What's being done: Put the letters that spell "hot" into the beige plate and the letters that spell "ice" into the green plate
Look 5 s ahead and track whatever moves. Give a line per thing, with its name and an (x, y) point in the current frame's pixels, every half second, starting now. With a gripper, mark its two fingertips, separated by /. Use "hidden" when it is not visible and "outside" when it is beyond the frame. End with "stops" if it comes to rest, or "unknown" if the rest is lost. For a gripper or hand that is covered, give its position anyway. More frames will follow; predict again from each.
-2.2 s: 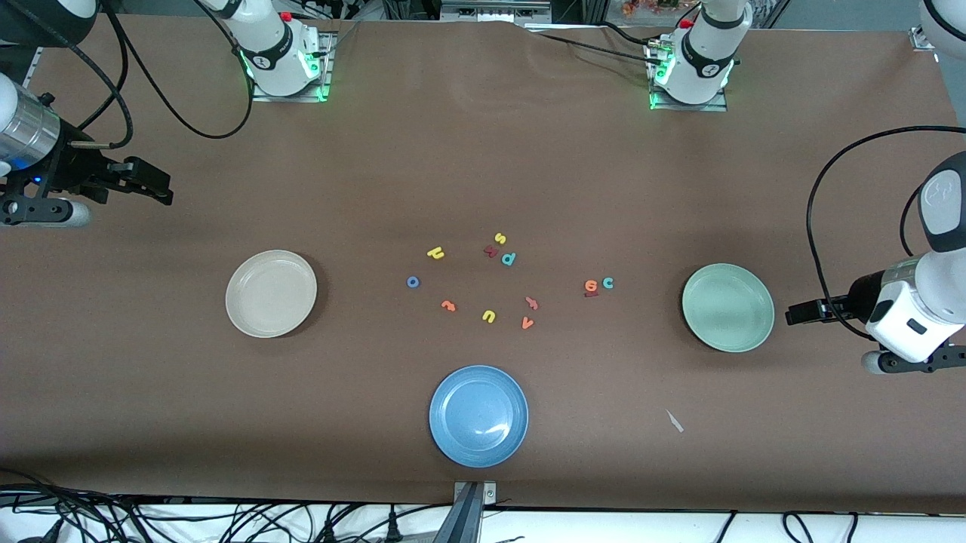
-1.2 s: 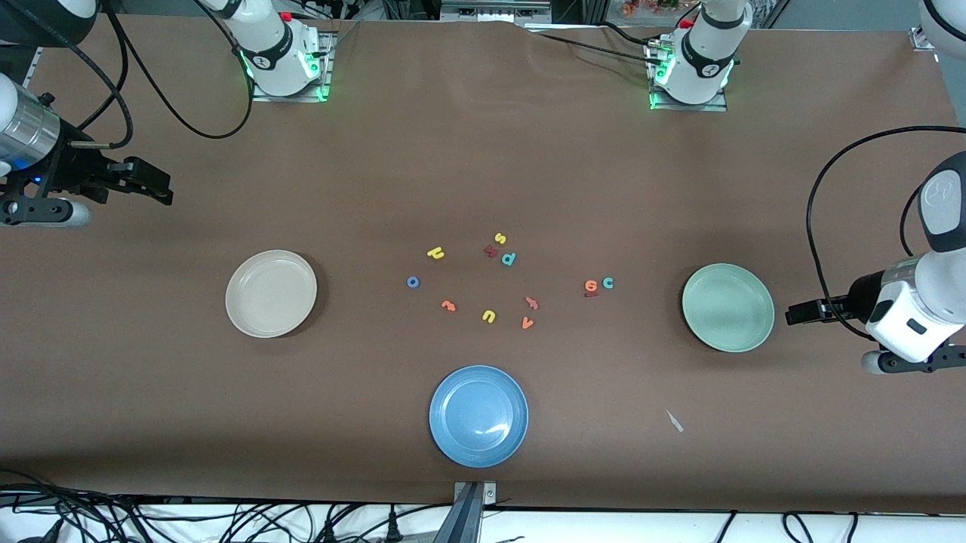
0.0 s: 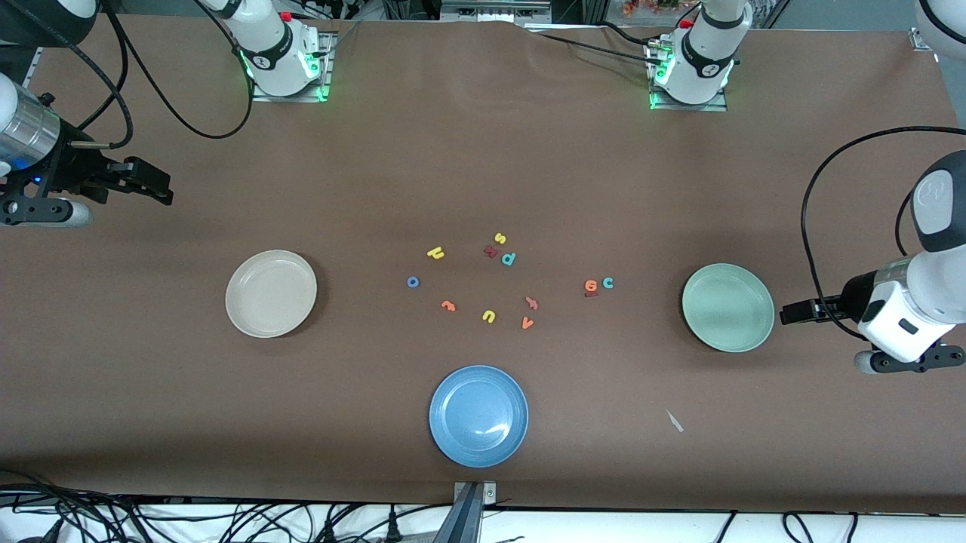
robot's left gripper: (782, 318)/(833, 312) (720, 315)/(770, 307) (638, 316)/(683, 305) (605, 305)/(645, 296) (604, 285)/(627, 281) (603, 279)/(626, 275) (597, 277)/(620, 274) (600, 277)/(617, 275) (600, 280)/(617, 278) (604, 280)/(615, 279) (610, 287)/(618, 285)
robot's right gripper: (109, 198)/(168, 200) (109, 198)/(167, 200) (109, 198)/(167, 200) (111, 199)/(169, 201) (109, 202)/(168, 203) (104, 201)/(164, 202) (122, 209)/(180, 209) (174, 227)/(226, 223) (273, 252)/(321, 248) (317, 267)/(364, 266) (355, 282)/(398, 283)

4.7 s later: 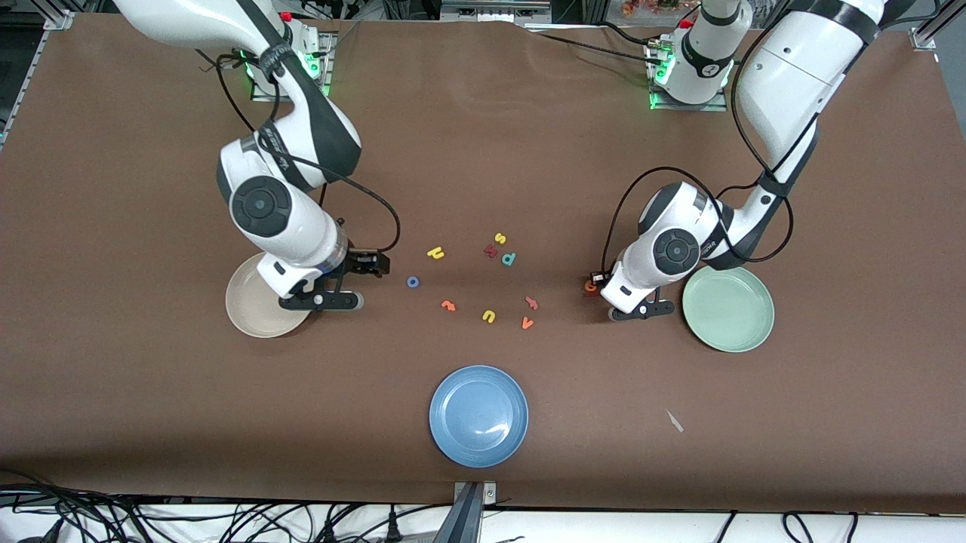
robot's left gripper: (605, 281)/(614, 279) (620, 294)/(628, 292) (686, 304)/(695, 303) (712, 296)/(721, 297) (698, 298)/(734, 302) (628, 296)/(668, 289) (579, 296)/(614, 282) (574, 294)/(605, 282) (574, 287)/(600, 278) (579, 283)/(592, 278) (582, 283)/(591, 280)
robot's right gripper: (331, 273)/(376, 273) (367, 285)/(408, 285) (377, 281)/(416, 282) (390, 282)/(428, 282) (391, 282)/(427, 283) (397, 282)/(423, 283) (404, 283)/(416, 284) (381, 289)/(393, 288) (292, 290)/(305, 288) (238, 282)/(259, 276) (254, 279)/(291, 271)

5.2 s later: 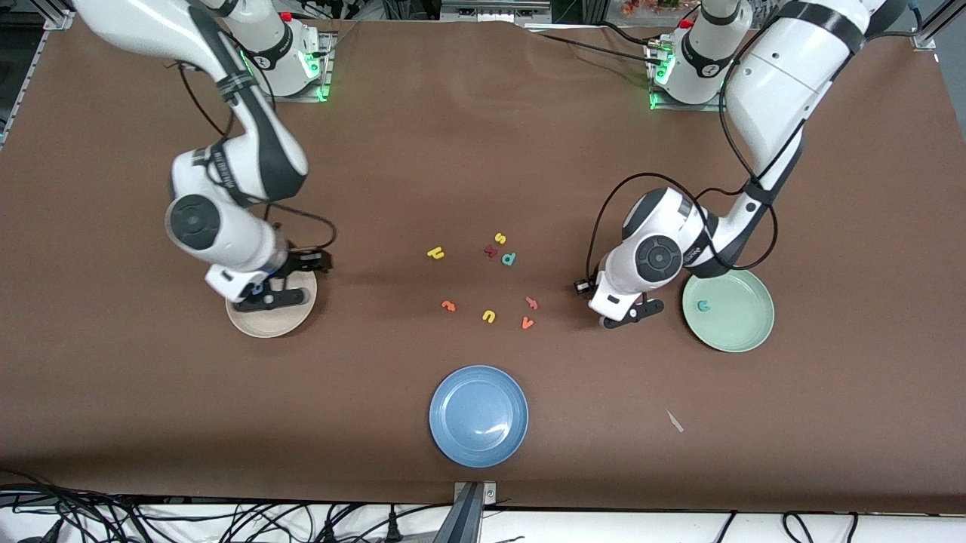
yellow letter h: (436, 253) (436, 253) hidden (436, 253) (436, 253) (436, 254) (433, 256) (430, 259) (352, 269) (294, 277) (284, 275)
robot's left gripper: (588, 284)/(598, 281) (652, 293)/(663, 291) (727, 299)/(738, 299) (721, 297)/(752, 299) (659, 299)/(699, 290) (585, 303)/(620, 288) (578, 301)/(610, 287) (584, 301)/(601, 293) (587, 300)/(598, 295) (627, 312)/(639, 307) (720, 295)/(733, 295)
robot's right gripper: (287, 274)/(324, 269) (362, 256)/(398, 259) (400, 247)/(430, 260) (421, 241)/(448, 257) (422, 243)/(446, 258) (425, 245)/(448, 259) (434, 250)/(442, 255) (430, 254)/(438, 259) (361, 267)/(371, 271) (275, 269)/(288, 270) (269, 265)/(305, 268)

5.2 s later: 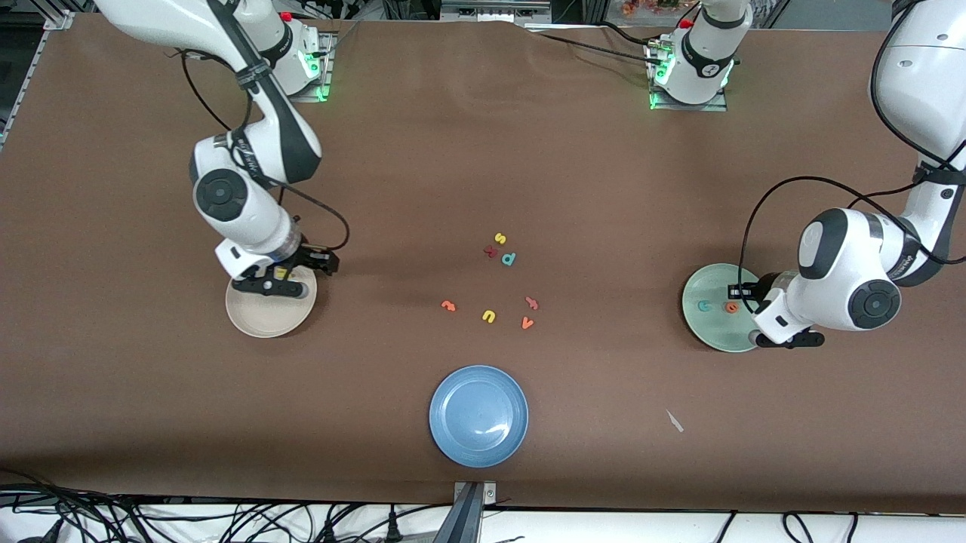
robot's left gripper: (732, 289)/(745, 289) (728, 292)/(769, 291) (774, 294)/(826, 292) (788, 305)/(843, 304) (802, 309)/(857, 306) stops
robot's right gripper: (291, 267)/(327, 272) (362, 287)/(397, 292) (418, 290)/(452, 297) (427, 301)/(460, 308) (429, 302)/(460, 308) (435, 305)/(456, 309) (435, 309)/(449, 311) (357, 308)/(372, 309) (260, 283)/(276, 281) (238, 282)/(281, 276) (215, 262)/(264, 258)

